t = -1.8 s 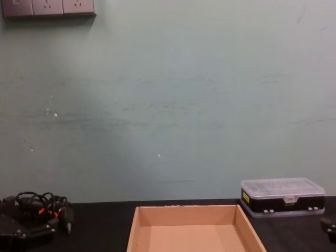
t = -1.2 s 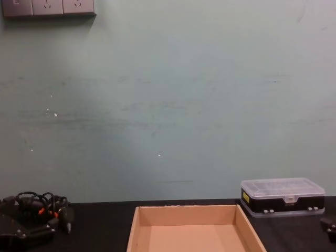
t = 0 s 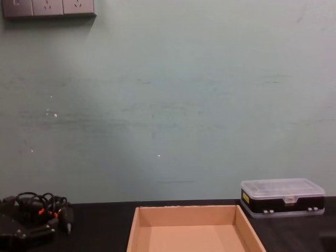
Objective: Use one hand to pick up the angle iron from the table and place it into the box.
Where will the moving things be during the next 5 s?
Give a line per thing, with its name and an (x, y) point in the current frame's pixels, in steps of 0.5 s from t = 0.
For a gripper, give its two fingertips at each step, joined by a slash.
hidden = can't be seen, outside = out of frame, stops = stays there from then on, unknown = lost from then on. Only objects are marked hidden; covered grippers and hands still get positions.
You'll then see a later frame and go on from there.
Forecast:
silver angle iron: hidden hidden hidden hidden hidden hidden hidden hidden hidden (268, 218) (238, 205)
robot's right gripper: (326, 244)/outside outside outside outside outside outside outside outside outside (270, 216)/(273, 214) (229, 195)/(232, 193)

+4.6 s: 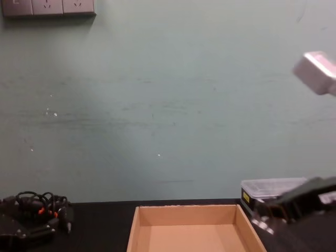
silver angle iron: (268, 218) (230, 202) (214, 225) (212, 231) (210, 240) stops
robot's right gripper: (259, 210)/(262, 207) (223, 196)/(226, 194) (205, 219)/(208, 217) (202, 225)/(205, 223) (198, 227)/(207, 222) (190, 231)/(213, 218) (184, 217)/(215, 201) (210, 235)/(241, 214) outside outside outside

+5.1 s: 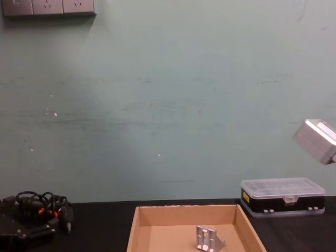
silver angle iron: hidden hidden hidden hidden hidden hidden (229, 246) (214, 232) (192, 226) (172, 231) (174, 238)
robot's right gripper: outside outside outside outside outside outside outside (222, 214)/(225, 212) (197, 214)/(201, 212) (178, 221)/(181, 220) (174, 224)/(177, 223)

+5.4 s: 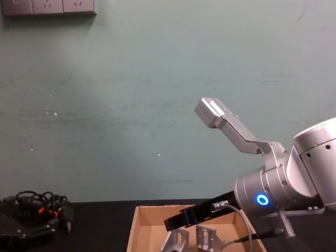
robot's right gripper: (168, 226)/(180, 221) (161, 229)/(187, 219) (161, 217)/(193, 203) (172, 217)/(205, 200) (173, 249)/(205, 221) outside/(202, 230) outside/(190, 249) outside outside outside outside

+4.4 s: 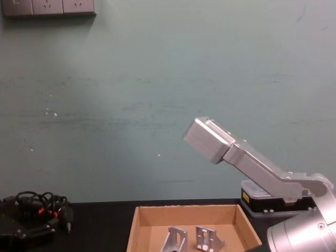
silver angle iron: hidden hidden hidden hidden hidden (167, 251) (177, 245) (192, 243) (198, 244) (196, 237) (200, 234)
robot's right gripper: outside outside outside outside outside outside (158, 233)/(171, 222) (172, 240)/(185, 230) (179, 240)/(191, 231) (172, 231)/(186, 221) (179, 226)/(192, 218)

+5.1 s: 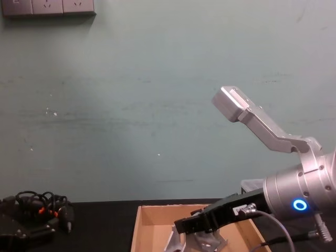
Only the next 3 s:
silver angle iron: (201, 234) (202, 244) (201, 246) (200, 248) stops
robot's right gripper: (180, 227)/(193, 218) (183, 238)/(196, 229) (180, 239)/(198, 227) (175, 243)/(203, 224) (180, 209)/(211, 190) (218, 191)/(255, 173) (224, 190)/(262, 171)

